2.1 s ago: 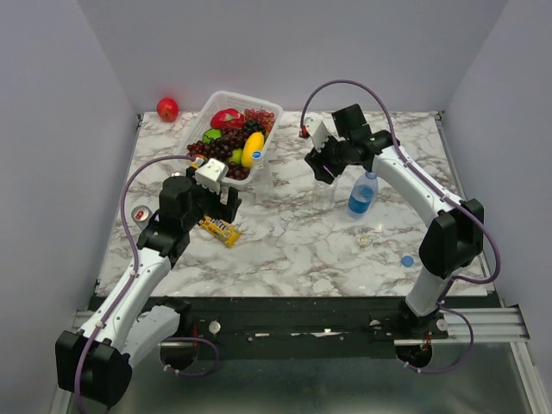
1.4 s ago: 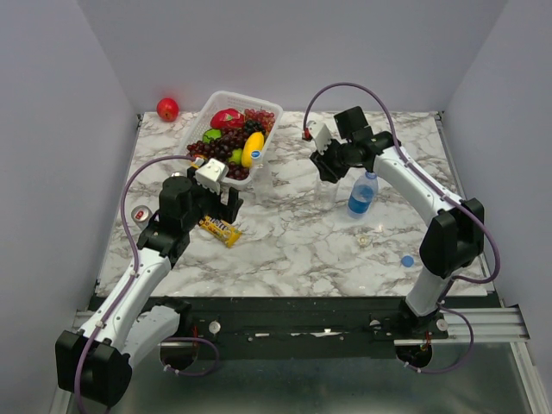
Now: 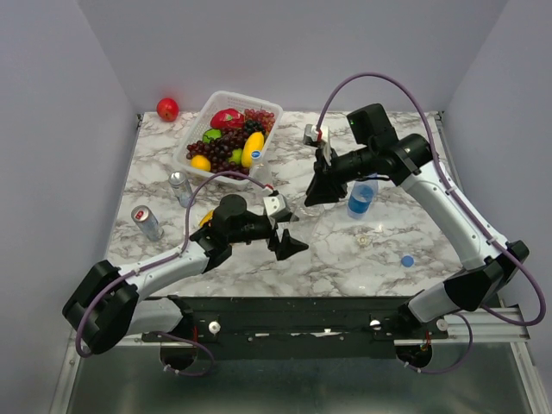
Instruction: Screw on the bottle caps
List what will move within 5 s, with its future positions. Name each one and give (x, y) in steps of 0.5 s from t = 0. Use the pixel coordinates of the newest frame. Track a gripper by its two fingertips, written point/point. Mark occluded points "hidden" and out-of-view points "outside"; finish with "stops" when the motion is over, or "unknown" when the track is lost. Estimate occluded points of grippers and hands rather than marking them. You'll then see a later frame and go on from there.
clear unlabeled plastic bottle: (305, 219) (302, 218) (292, 215) (283, 214) (277, 214) (276, 213) (275, 217) (279, 229) (281, 241) (283, 245) (283, 246)
robot's left gripper: (300, 219)/(309, 245) (304, 218)/(312, 245) (298, 221)/(304, 241) (285, 222)/(291, 243) (280, 220)/(286, 240) (277, 219)/(284, 239) (277, 220)/(284, 239) (277, 220)/(284, 239) (281, 243)/(283, 265) (283, 247)/(283, 270) (283, 247)/(284, 269)
robot's right gripper: (305, 201)/(306, 196) (302, 201)/(303, 196) (317, 210)/(320, 196) (355, 262)/(356, 246) (363, 255)/(360, 238) (361, 246)/(358, 229) (363, 245)/(360, 230) (363, 246)/(361, 237) (342, 212)/(340, 201) (310, 236)/(306, 224) (302, 233)/(297, 221)

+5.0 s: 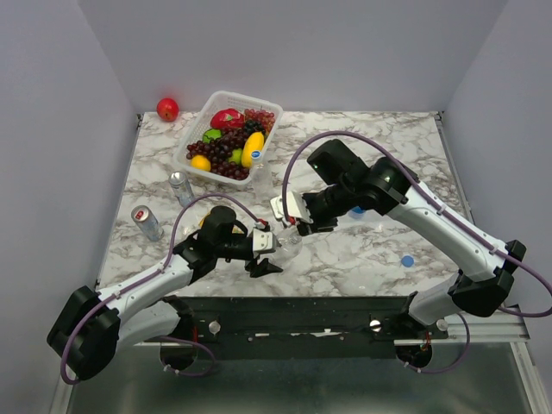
clear unlabeled plastic bottle: (283, 246) (282, 245) (282, 245) (279, 244) (277, 234) (275, 228) (275, 222) (275, 221) (276, 224) (280, 226) (280, 221)
robot's left gripper: (283, 247)/(284, 269) (284, 245)/(285, 268) (284, 245)/(285, 268) (283, 244)/(284, 267) (277, 238)/(282, 260) (265, 230)/(276, 249) (267, 231)/(280, 246) (271, 221)/(284, 236) (273, 219)/(285, 235) (285, 227)/(290, 250) (285, 224)/(290, 247)
robot's right gripper: (302, 233)/(297, 221) (302, 235)/(297, 224) (301, 239)/(296, 228) (298, 239)/(294, 228) (291, 228)/(290, 217) (281, 216)/(286, 209) (275, 205)/(281, 199) (271, 205)/(281, 192) (283, 212)/(292, 192) (288, 201)/(286, 175) (288, 210)/(281, 187)

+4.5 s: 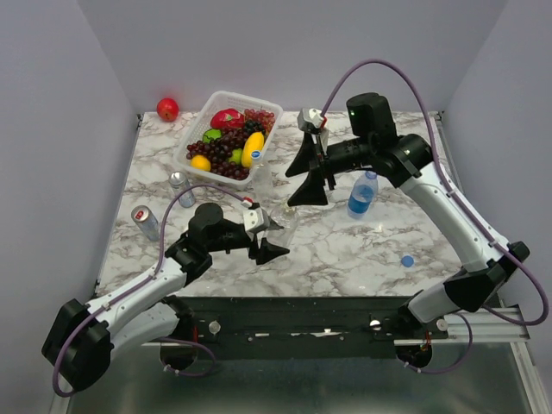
clear unlabeled plastic bottle: (280, 226) (280, 221) (279, 215) (276, 205) (273, 193) (272, 175) (270, 167) (265, 179) (265, 210) (266, 229) (265, 231)
small white bottle cap: (288, 205) (286, 198) (284, 191) (279, 179) (273, 165) (267, 144) (263, 133) (264, 152) (280, 198) (289, 225) (289, 230)
robot's left gripper: (285, 227)/(290, 250) (285, 224)/(290, 247) (285, 220)/(291, 242) (284, 213)/(291, 233) (279, 202)/(290, 220) (278, 187)/(290, 201) (277, 173)/(290, 183) (262, 186)/(277, 198) (261, 214)/(266, 237) (264, 230)/(262, 253) (265, 233)/(261, 256)
robot's right gripper: (288, 201)/(286, 175) (288, 210)/(281, 187) (285, 205)/(282, 194) (277, 189)/(276, 180) (270, 172)/(272, 164) (266, 149)/(270, 144) (258, 131)/(263, 126) (266, 152)/(276, 135) (297, 193)/(292, 165) (314, 244)/(296, 223) (307, 243)/(291, 223)

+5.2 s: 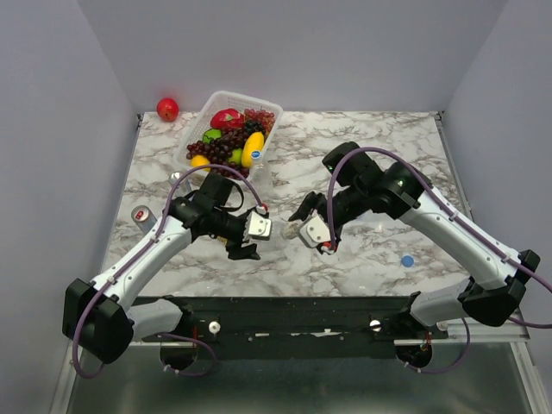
clear unlabeled plastic bottle: (265, 232) (266, 232) (267, 232) (267, 232) (268, 228) (268, 223) (267, 216) (272, 210) (277, 205) (281, 201) (281, 191)
small white bottle cap: (290, 231) (291, 232) (292, 232) (292, 233) (291, 227) (289, 215) (286, 203) (285, 195) (285, 187) (287, 180) (285, 167)
robot's left gripper: (265, 235)/(261, 258) (267, 235)/(262, 258) (268, 235)/(263, 258) (268, 235)/(264, 257) (271, 244)/(265, 266) (267, 234)/(264, 257) (264, 213)/(270, 235) (253, 211)/(263, 231) (269, 213)/(277, 234) (287, 210)/(292, 231) (288, 202)/(293, 220)
robot's right gripper: (305, 241)/(289, 221) (301, 242)/(288, 227) (301, 242)/(288, 228) (298, 239)/(289, 229) (301, 241)/(294, 234) (296, 235)/(288, 226) (285, 209)/(281, 198) (274, 197)/(278, 193) (309, 165)/(311, 148) (296, 189)/(288, 164) (290, 198)/(280, 173)

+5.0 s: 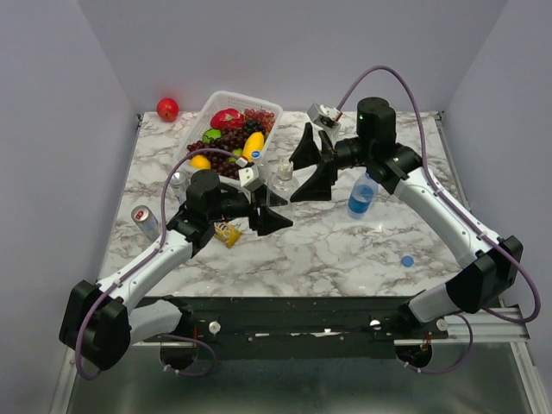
clear unlabeled plastic bottle: (281, 191) (277, 185) (281, 191) (279, 186) (276, 180) (272, 173) (273, 171) (291, 190) (288, 181) (281, 180) (288, 217)
small white bottle cap: (285, 166) (277, 160) (285, 167) (282, 161) (278, 154) (273, 147) (274, 145) (298, 168) (297, 157) (295, 158) (313, 209)
robot's left gripper: (287, 201)/(292, 220) (284, 198)/(289, 217) (288, 204)/(293, 223) (278, 191)/(285, 208) (291, 204)/(295, 223) (292, 199)/(297, 217) (279, 185)/(285, 201) (298, 202)/(302, 220) (296, 194)/(300, 212) (281, 189)/(286, 206) (285, 220)/(284, 242)
robot's right gripper: (290, 198)/(281, 173) (296, 185)/(296, 164) (281, 183)/(273, 165) (293, 187)/(288, 167) (290, 165)/(288, 146) (288, 177)/(282, 159) (299, 181)/(295, 160) (290, 166)/(285, 148) (290, 176)/(285, 156) (305, 181)/(306, 158) (321, 195)/(311, 162)

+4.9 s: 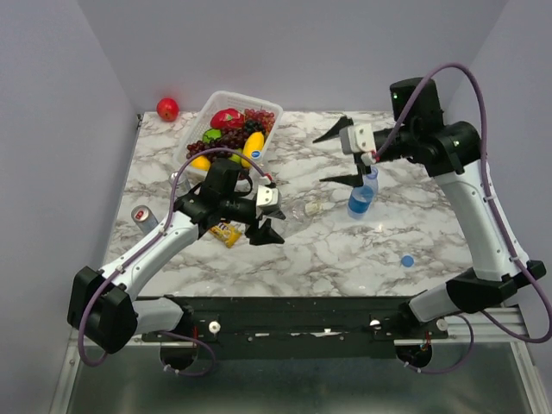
clear unlabeled plastic bottle: (288, 216) (285, 219) (284, 220) (283, 222) (284, 222) (282, 210) (291, 197) (295, 195) (301, 186) (297, 183) (297, 183)
small white bottle cap: (313, 208) (310, 214) (310, 217) (310, 220) (311, 220) (303, 199) hidden hidden hidden hidden hidden
robot's left gripper: (286, 219)/(285, 241) (283, 222)/(281, 244) (282, 222)/(280, 244) (281, 225)/(279, 247) (283, 224)/(281, 246) (283, 216)/(282, 238) (283, 202)/(295, 220) (282, 202)/(300, 223) (262, 215)/(282, 232) stops
robot's right gripper: (320, 179)/(313, 143) (327, 232)/(312, 208) (322, 232)/(310, 213) (317, 231)/(308, 216) (311, 228)/(303, 216) (303, 214)/(298, 202) (286, 188)/(287, 180) (284, 184)/(287, 177) (294, 171)/(297, 163) (290, 167)/(293, 159) (289, 169)/(292, 160)

